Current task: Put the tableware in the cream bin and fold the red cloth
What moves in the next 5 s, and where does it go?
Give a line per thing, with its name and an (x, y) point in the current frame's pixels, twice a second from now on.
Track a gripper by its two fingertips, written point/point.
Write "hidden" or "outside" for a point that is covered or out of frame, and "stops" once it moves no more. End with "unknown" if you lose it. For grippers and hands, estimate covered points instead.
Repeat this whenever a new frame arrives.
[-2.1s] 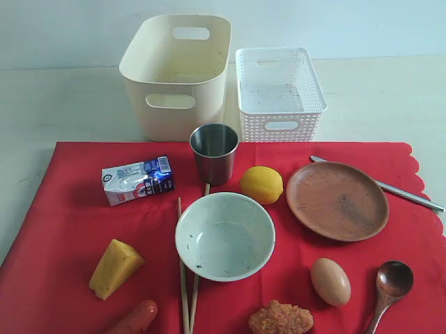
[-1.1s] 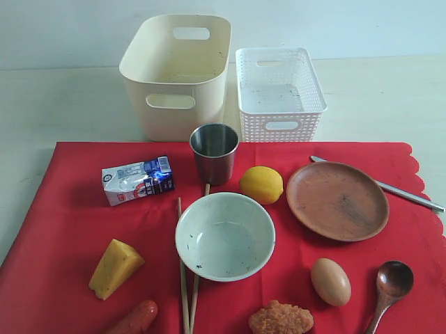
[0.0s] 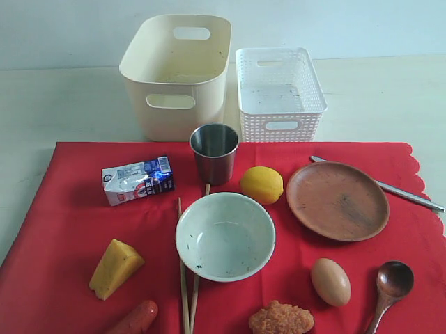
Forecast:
yellow lemon: (261, 185) (261, 185) (261, 185) (261, 185) (262, 185) (263, 186) (264, 186) (267, 188) (269, 182) (273, 138) (276, 95)
robot's right gripper: outside outside (386, 178)/(387, 178) (243, 170)/(284, 155) (237, 184)/(275, 168) (240, 184)/(272, 170) (240, 185)/(273, 171) (242, 187)/(274, 172) (244, 180)/(277, 165) (258, 111)/(296, 95) (257, 47)/(294, 39)

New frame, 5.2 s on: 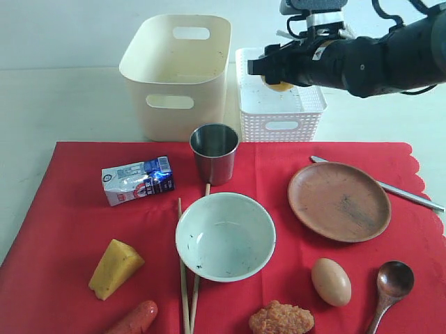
yellow lemon: (278, 77) (275, 97) (266, 105) (268, 106) hidden hidden hidden hidden (268, 106) stops
yellow cheese wedge: (116, 269) (116, 269) (116, 269) (116, 269) (116, 269) (116, 269) (115, 269) (115, 270) (114, 272) (151, 224) (211, 143)
robot's right gripper: (258, 64)/(292, 61) (254, 70)/(294, 68) (257, 44)/(302, 41) (328, 24)/(328, 24) (256, 149)/(256, 148) (133, 230)/(160, 194) (115, 280)/(120, 221) (108, 294)/(108, 239) (115, 290)/(114, 259) (99, 253)/(104, 220) (170, 84)/(186, 55)

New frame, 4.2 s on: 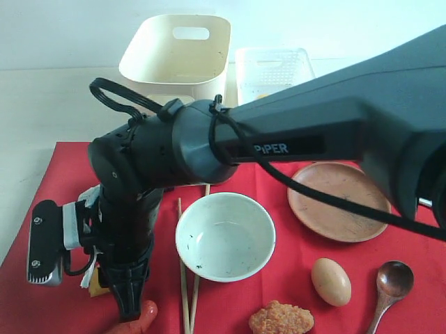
yellow cheese wedge: (114, 272) (175, 192) (235, 111) (295, 31) (288, 60) (281, 89) (274, 118) stops
robot's right gripper: (117, 289)/(115, 258) (107, 193)/(117, 159) (221, 43)/(242, 19) (284, 37)/(307, 23) (258, 83)/(278, 75) (260, 88)/(297, 75) (308, 35)/(311, 35) (317, 162)/(317, 162) (323, 288)/(349, 273) (311, 283)/(348, 260) (309, 296)/(338, 277)

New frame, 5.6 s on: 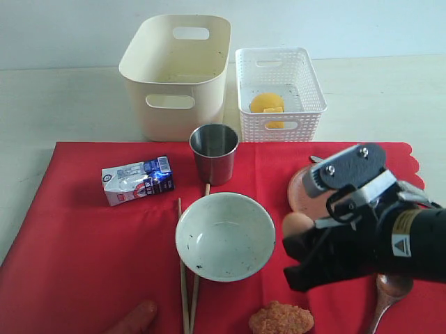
brown egg: (302, 235) (306, 104) hidden hidden (291, 121) (291, 121) stops
fried chicken nugget: (281, 319) (281, 319) (281, 319) (281, 319) (281, 319) (281, 319) hidden hidden (280, 318) (276, 312) (269, 298)
robot's right gripper: (287, 252)/(315, 234) (286, 97)/(319, 86) (276, 86)/(302, 80) (261, 96)/(293, 91) (288, 61)/(311, 57) (362, 115)/(363, 115) (266, 276)/(267, 274) outside/(273, 288) outside/(288, 300) outside/(289, 307) (270, 332)/(282, 290)

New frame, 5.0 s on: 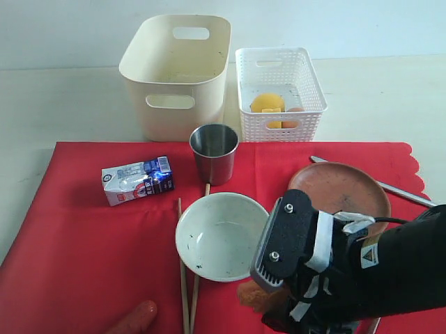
fried chicken nugget: (268, 297) (260, 218) (281, 108) (309, 58) (284, 54) (279, 49) (274, 66) (267, 91) stops
robot's right gripper: (268, 327)/(281, 285) (251, 239)/(271, 201) (277, 94)/(314, 74) (315, 56)/(347, 43) (270, 64)/(292, 57) (271, 64)/(293, 58) (259, 65)/(306, 54) (259, 37)/(276, 30) (203, 52)/(203, 52) (106, 132)/(138, 103) (115, 184)/(135, 138)

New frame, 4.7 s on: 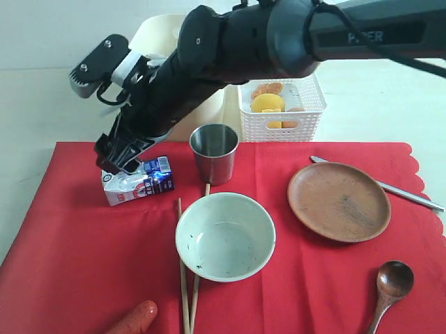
blue and white milk carton: (138, 180) (138, 180) (137, 177) (130, 143) (204, 63) (279, 16) (304, 35) (297, 55) (290, 75) (286, 87) (286, 87)
robot's right gripper: (103, 164)/(137, 122) (114, 198)/(129, 151) (124, 198)/(130, 168) (116, 181)/(125, 150) (128, 55)/(145, 22) (246, 15)/outside (255, 43)/(282, 30) (251, 69)/(276, 64) (243, 68)/(285, 63) (256, 54)/(286, 49) (248, 51)/(248, 51)

